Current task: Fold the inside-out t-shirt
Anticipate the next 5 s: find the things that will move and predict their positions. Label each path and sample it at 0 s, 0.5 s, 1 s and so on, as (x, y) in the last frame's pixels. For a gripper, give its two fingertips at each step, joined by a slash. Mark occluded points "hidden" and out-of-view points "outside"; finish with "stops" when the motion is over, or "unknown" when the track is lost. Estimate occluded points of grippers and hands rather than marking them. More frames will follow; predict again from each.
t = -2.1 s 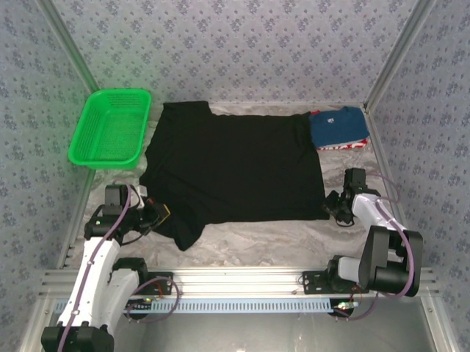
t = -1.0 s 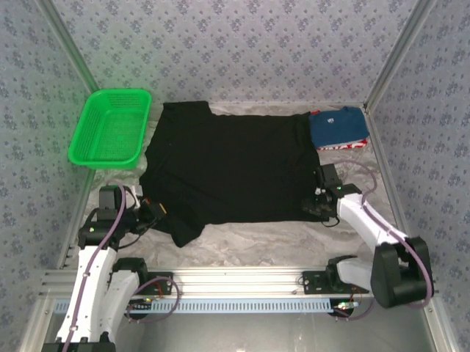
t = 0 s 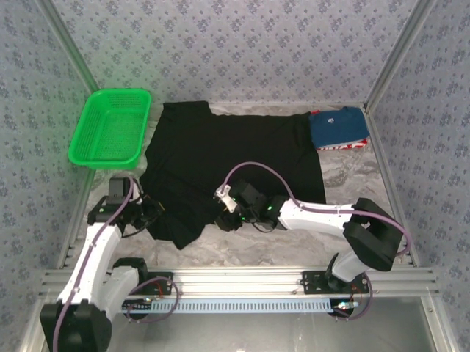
robot's left gripper: (160, 212)/(161, 211) (149, 206)/(161, 197) (158, 227)/(173, 220) (151, 216)/(162, 209) (155, 211)/(160, 208) (156, 207)/(156, 207) (158, 198)/(158, 198) (163, 195)/(163, 195) (164, 194)/(164, 194) (163, 193)/(163, 193) (149, 188)/(149, 188)
robot's right gripper: (218, 220)/(225, 212) (233, 211)/(241, 204) (241, 203)/(250, 197) (245, 197)/(255, 192) (247, 196)/(256, 191) (254, 195)/(263, 191) (317, 200)/(330, 205) (320, 212)/(331, 217) (320, 213)/(329, 218) (323, 215)/(327, 217) (331, 209)/(331, 210)

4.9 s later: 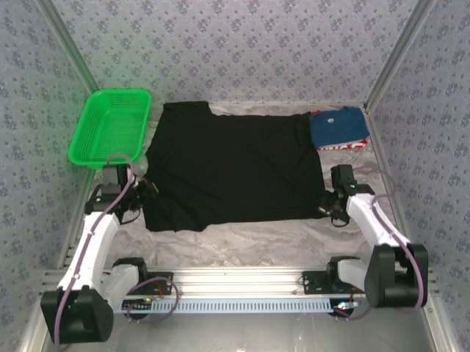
black t-shirt: (227, 169) (229, 167) (230, 165) (232, 164) stops
robot's left gripper: (154, 190)/(154, 190) (135, 184)/(135, 184) (131, 192)/(131, 192) (122, 182)/(122, 182) (129, 160)/(129, 160) (138, 156)/(138, 156) (139, 142)/(139, 142) (154, 138)/(154, 138) (145, 135)/(152, 130) (159, 166)/(168, 159) (164, 198)/(174, 191)
robot's right gripper: (329, 211)/(329, 212) (335, 207)/(337, 208) (341, 211)/(342, 211) (338, 210)/(339, 211) (331, 188)/(334, 189) (313, 163)/(316, 164) (315, 159)/(318, 160) (320, 162)/(323, 162) (317, 152)/(331, 155) (305, 172)/(319, 176) (314, 196)/(325, 200)

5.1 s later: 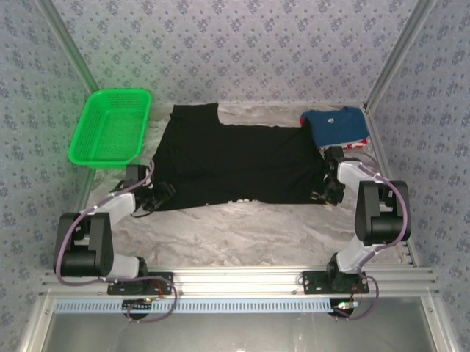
black t-shirt: (234, 163) (233, 172) (233, 172) (237, 182) (238, 184) (238, 184) (238, 184) (238, 184) (238, 185) (237, 187) (235, 190)
robot's left gripper: (162, 200)/(171, 193) (154, 208)/(162, 200) (154, 206)/(163, 197) (159, 223)/(166, 213) (169, 194)/(178, 186) (179, 192)/(186, 188) (181, 189)/(182, 188) (193, 171)/(193, 171) (198, 160)/(205, 157) (176, 171)/(187, 167) (164, 204)/(174, 197)
robot's right gripper: (316, 198)/(326, 202) (319, 204)/(330, 209) (305, 192)/(314, 195) (316, 208)/(325, 212) (304, 187)/(314, 190) (304, 187)/(313, 190) (304, 188)/(313, 190) (304, 189)/(314, 191) (304, 187)/(314, 190) (302, 187)/(315, 190) (311, 198)/(324, 203)

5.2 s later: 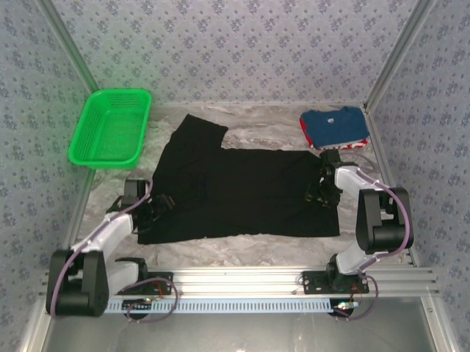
robot's left gripper: (160, 212)/(170, 204) (154, 186)/(166, 177) (157, 177)/(169, 168) (158, 177)/(169, 168) (159, 173)/(171, 164) (180, 151)/(192, 145) (180, 134)/(193, 130) (180, 121)/(193, 120) (179, 126)/(191, 123) (185, 127)/(188, 127) (186, 123)/(186, 123)
robot's right gripper: (310, 199)/(323, 204) (312, 171)/(326, 176) (309, 157)/(320, 158) (312, 163)/(317, 163) (318, 154)/(320, 154) (320, 153)/(321, 153) (319, 154)/(320, 154) (316, 154)/(317, 154) stops

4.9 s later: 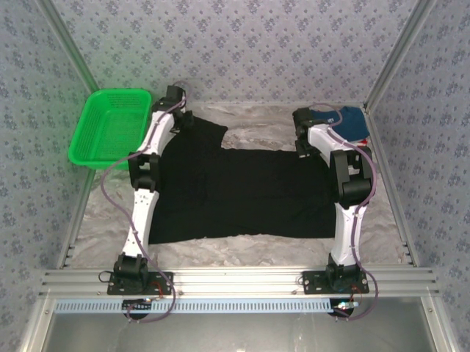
black t-shirt: (235, 191) (235, 186) (237, 195) (237, 199) stops
robot's left gripper: (186, 125)/(186, 125) (181, 107)/(181, 107) (174, 140)/(174, 140) (167, 153)/(167, 153) (165, 159)/(165, 159) (174, 193)/(174, 193) (174, 195)/(174, 195) (175, 191)/(175, 191) (173, 188)/(173, 188) (170, 183)/(170, 183) (166, 173)/(166, 173)
robot's right gripper: (313, 153)/(314, 153) (317, 144)/(318, 144) (328, 166)/(329, 165) (332, 175)/(332, 175) (337, 176)/(338, 176) (330, 184)/(338, 183) (326, 181)/(337, 181) (319, 174)/(329, 176) (317, 195)/(324, 197) (323, 191)/(331, 193) (326, 185)/(333, 187)

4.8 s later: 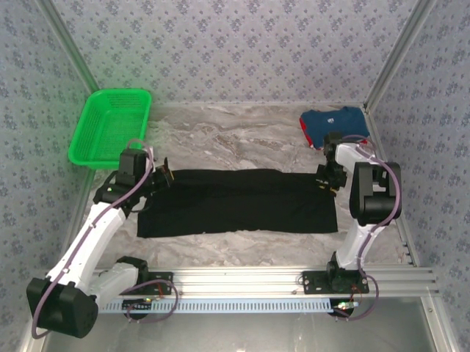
robot's left gripper: (169, 175)/(169, 175) (167, 172)/(167, 172) (169, 172)/(169, 172) (165, 206)/(174, 202) (175, 185)/(187, 181) (188, 178)/(194, 177) (190, 178)/(195, 177) (192, 184)/(195, 184) (195, 186)/(195, 186) (208, 224)/(214, 224) (177, 201)/(189, 198)
robot's right gripper: (324, 187)/(331, 189) (327, 183)/(334, 184) (321, 176)/(329, 178) (298, 169)/(307, 169) (285, 172)/(295, 172) (285, 172)/(294, 172) (285, 173)/(294, 173) (285, 174)/(295, 174) (286, 174)/(295, 174) (287, 176)/(297, 175) (243, 189)/(252, 188)

